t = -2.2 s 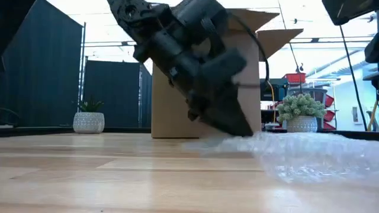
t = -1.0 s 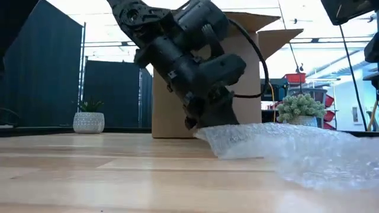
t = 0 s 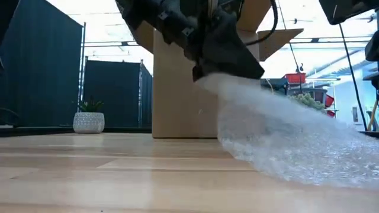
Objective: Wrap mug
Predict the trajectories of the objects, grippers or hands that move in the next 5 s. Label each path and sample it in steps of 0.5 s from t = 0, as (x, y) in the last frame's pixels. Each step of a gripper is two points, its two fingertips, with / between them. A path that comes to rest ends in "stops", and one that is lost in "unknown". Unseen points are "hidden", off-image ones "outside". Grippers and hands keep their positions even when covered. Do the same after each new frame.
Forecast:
clear bubble wrap sheet: (293, 136) (311, 157) (311, 157) (311, 157) (311, 157) (311, 157) (306, 155) (308, 134) (329, 100) (339, 98) (320, 109)
left gripper: (258, 79)/(264, 72) (259, 73)/(265, 64) (262, 70)/(268, 61) (259, 75)/(265, 69) (249, 97)/(259, 88) (242, 127)/(251, 123) (245, 142)/(250, 140) (258, 101)/(262, 98) (285, 26)/(290, 23) outside outside

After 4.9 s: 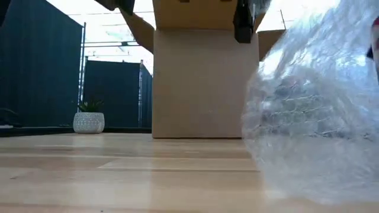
clear bubble wrap sheet: (320, 109) (323, 108) (324, 106) (326, 99) (321, 95) (330, 96) hidden hidden hidden (363, 148) (352, 126)
red mug with white dots: (377, 44) (378, 38) (378, 36) hidden hidden hidden hidden hidden hidden hidden hidden
left gripper: outside outside outside outside outside (319, 13)/(322, 7) (285, 43)/(298, 17) (301, 32)/(305, 27) (377, 1)/(373, 0) outside outside

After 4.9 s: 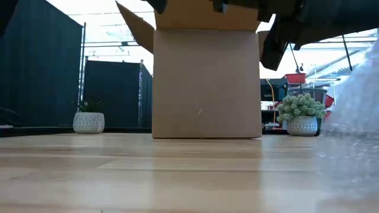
clear bubble wrap sheet: (354, 130) (342, 109) (341, 109) (340, 108) (342, 112) (355, 136) (358, 156) (358, 163) (370, 104) (376, 68) (375, 76)

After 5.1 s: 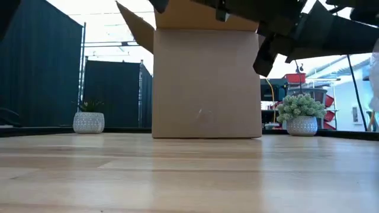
clear bubble wrap sheet: (375, 80) (372, 89) hidden hidden (377, 80) hidden hidden hidden (377, 82) (375, 77) hidden

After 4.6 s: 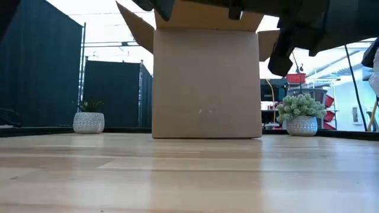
clear bubble wrap sheet: (375, 76) hidden hidden hidden (357, 101) (352, 96) (351, 100) (341, 90) (338, 89) stops
red mug with white dots: hidden hidden hidden hidden (369, 98) (364, 98) (366, 111) (363, 93) (361, 91) stops

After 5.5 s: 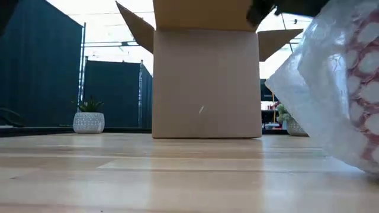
clear bubble wrap sheet: (333, 88) (334, 88) (335, 88) (335, 88) (333, 89) (335, 89) (336, 89) (339, 88) (350, 50) (361, 12) hidden
red mug with white dots: (366, 92) (365, 92) (364, 92) (363, 92) (360, 92) (357, 91) (359, 91) (365, 92) (368, 50) (372, 7) hidden
left gripper: (370, 15)/(373, 6) (369, 16)/(373, 7) (368, 17)/(372, 8) (367, 16)/(371, 7) (364, 11)/(370, 5) (364, 28)/(370, 18) (366, 28)/(372, 18) (367, 27)/(373, 17) outside outside outside

